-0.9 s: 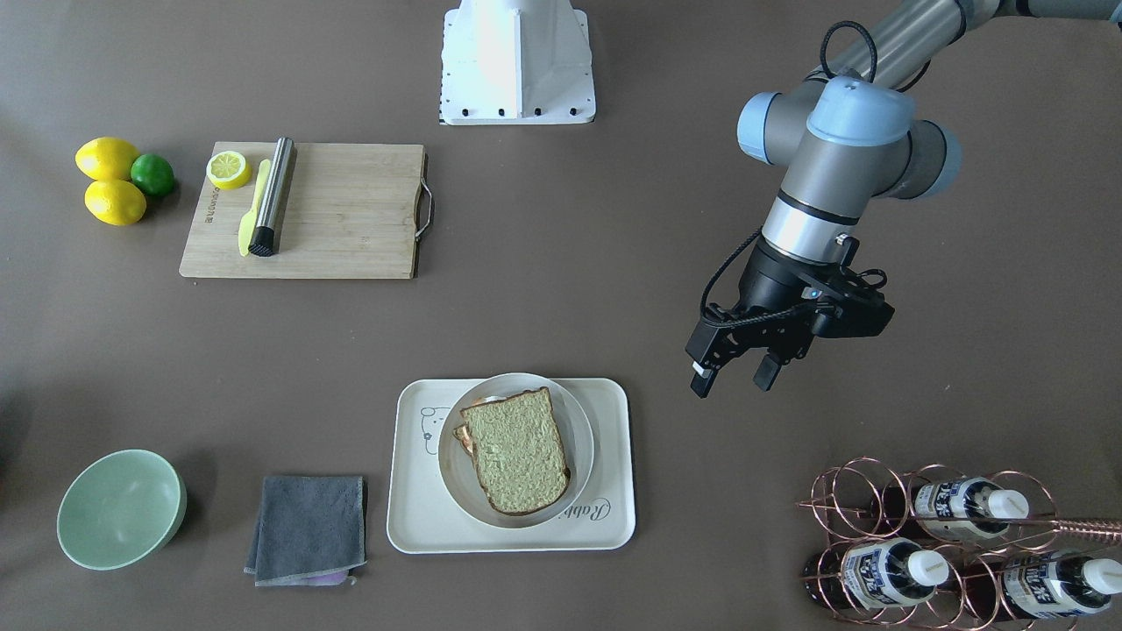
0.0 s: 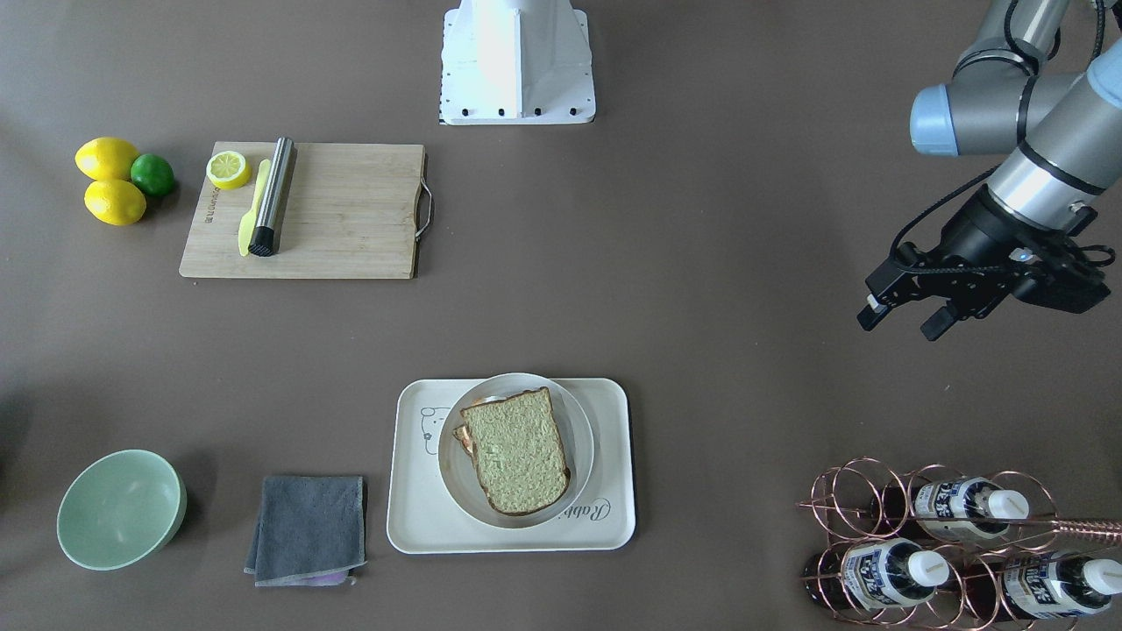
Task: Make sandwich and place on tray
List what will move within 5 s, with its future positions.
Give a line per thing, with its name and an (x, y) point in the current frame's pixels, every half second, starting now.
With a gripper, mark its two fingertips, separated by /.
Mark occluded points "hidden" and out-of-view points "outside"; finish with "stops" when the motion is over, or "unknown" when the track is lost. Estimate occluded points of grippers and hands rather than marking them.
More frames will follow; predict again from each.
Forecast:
robot's left gripper: (927, 337)/(868, 326) (1063, 308)/(1001, 288) outside outside outside outside outside outside outside outside outside

